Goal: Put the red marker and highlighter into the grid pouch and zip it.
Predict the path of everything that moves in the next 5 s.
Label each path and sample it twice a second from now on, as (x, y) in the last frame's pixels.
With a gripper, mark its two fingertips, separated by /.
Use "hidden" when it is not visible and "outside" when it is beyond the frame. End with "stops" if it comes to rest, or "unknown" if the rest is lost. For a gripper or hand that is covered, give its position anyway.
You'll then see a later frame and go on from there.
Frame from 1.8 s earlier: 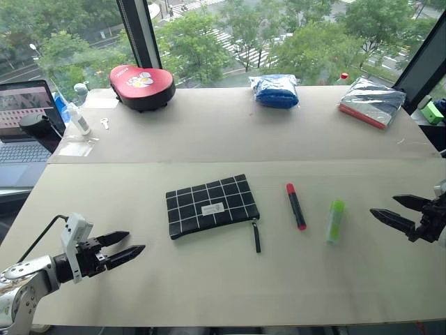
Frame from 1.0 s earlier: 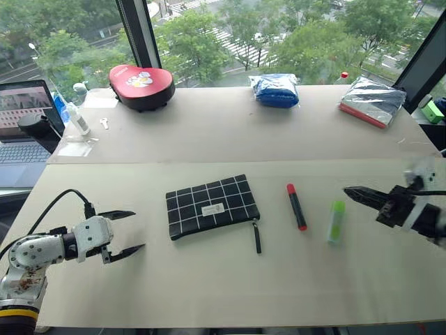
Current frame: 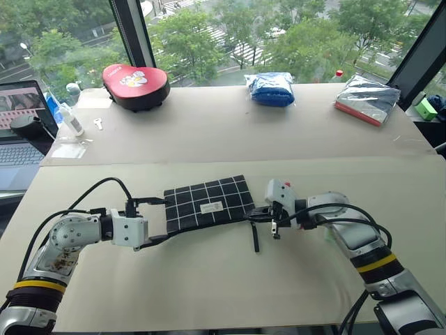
black grid pouch: (210, 205) (208, 204) (210, 204) (212, 204) (213, 201) (213, 198) (214, 186) (211, 171) (211, 166) stops
left gripper: (170, 202)/(178, 232) (170, 201)/(177, 231) (175, 200)/(180, 230) (179, 200)/(184, 230) (183, 204)/(187, 225) (188, 210)/(190, 221) (193, 205)/(194, 209) (194, 188)/(196, 192) (195, 183)/(197, 187) stops
right gripper: (242, 217)/(247, 213) (236, 200)/(240, 196) (240, 205)/(244, 201) (243, 210)/(247, 207) (242, 201)/(248, 194) (241, 189)/(250, 179) (255, 158)/(267, 147) (256, 169)/(272, 160) (242, 174)/(259, 165) (242, 170)/(248, 166) (233, 175)/(237, 172)

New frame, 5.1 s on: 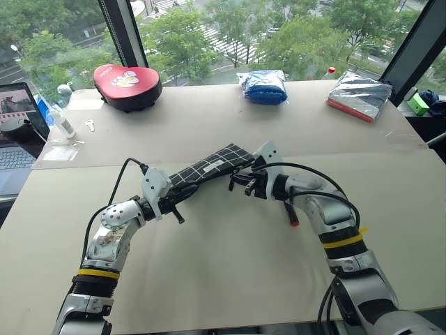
black grid pouch: (212, 166) (210, 162) (209, 158) (211, 159) (214, 163) (217, 165) (225, 166) (231, 166) stops
green highlighter: hidden hidden hidden hidden hidden (328, 217) (330, 217) (330, 216) (331, 218) (328, 204) (295, 199)
left gripper: (197, 183)/(199, 186) (199, 182)/(201, 186) (200, 182)/(202, 185) (201, 182)/(203, 186) (201, 183)/(203, 187) (201, 185)/(203, 188) (209, 186)/(211, 189) (214, 187)/(216, 190) stops
right gripper: (231, 177)/(234, 174) (227, 172)/(230, 169) (223, 167)/(227, 164) (218, 171)/(223, 166) (210, 183)/(218, 174) (216, 187)/(229, 172) (286, 194)/(309, 189) (316, 208)/(344, 208) (318, 219)/(339, 218) (321, 208)/(336, 207) (293, 207)/(302, 197)

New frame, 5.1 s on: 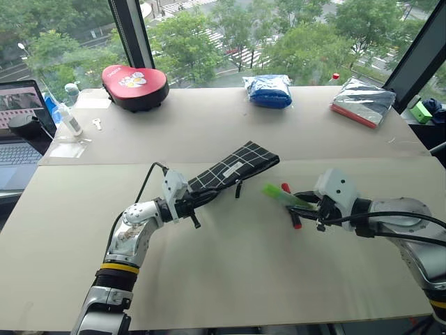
black grid pouch: (233, 167) (238, 170) (237, 175) (235, 179) (231, 168) (233, 166) (237, 177) stops
red and black marker: (291, 206) (291, 206) (290, 205) (290, 205) (290, 205) (290, 205) (290, 205) (290, 205) (295, 203) (306, 166) (294, 188)
green highlighter: (287, 199) (286, 185) (282, 186) hidden hidden hidden hidden hidden hidden hidden hidden
right gripper: (286, 207)/(293, 195) (284, 193)/(292, 181) (279, 193)/(286, 181) (244, 193)/(247, 184) (240, 186)/(249, 167) (256, 176)/(269, 147) (275, 201)/(287, 185) (282, 203)/(299, 192) (289, 204)/(299, 198) (300, 170)/(307, 163) (289, 192)/(294, 183)

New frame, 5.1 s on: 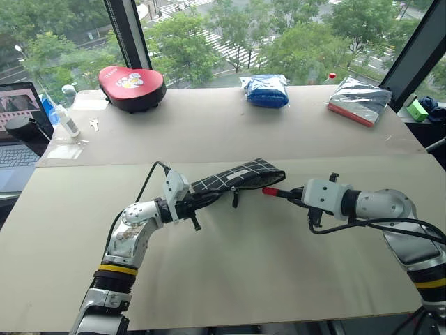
black grid pouch: (238, 177) (238, 178) (238, 179) (238, 179) (238, 178) (239, 177) (239, 178) (241, 179) (244, 180) (247, 180) (248, 185)
red and black marker: (291, 195) (277, 185) (259, 185) hidden hidden hidden hidden hidden hidden hidden hidden
right gripper: (286, 199)/(290, 191) (272, 189)/(275, 181) (252, 188)/(253, 180) (254, 193)/(257, 179) (263, 194)/(268, 175) (257, 228)/(262, 207) (236, 215)/(241, 203) (229, 196)/(233, 193) (264, 194)/(267, 191) (286, 193)/(292, 187) (298, 204)/(307, 194)

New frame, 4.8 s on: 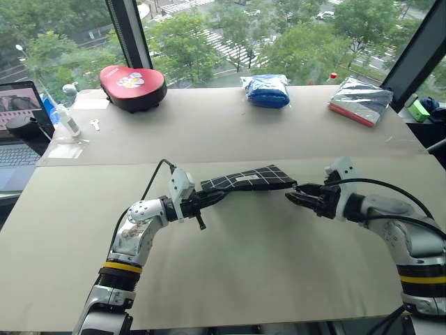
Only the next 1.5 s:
black grid pouch: (248, 181) (247, 192) (245, 197) (246, 199)
left gripper: (225, 191)/(227, 194) (225, 202)/(227, 207) (186, 189)/(196, 197) (159, 186)/(173, 193)
right gripper: (285, 195)/(295, 187) (318, 217)/(325, 205) (326, 204)/(335, 194) (332, 196)/(341, 188)

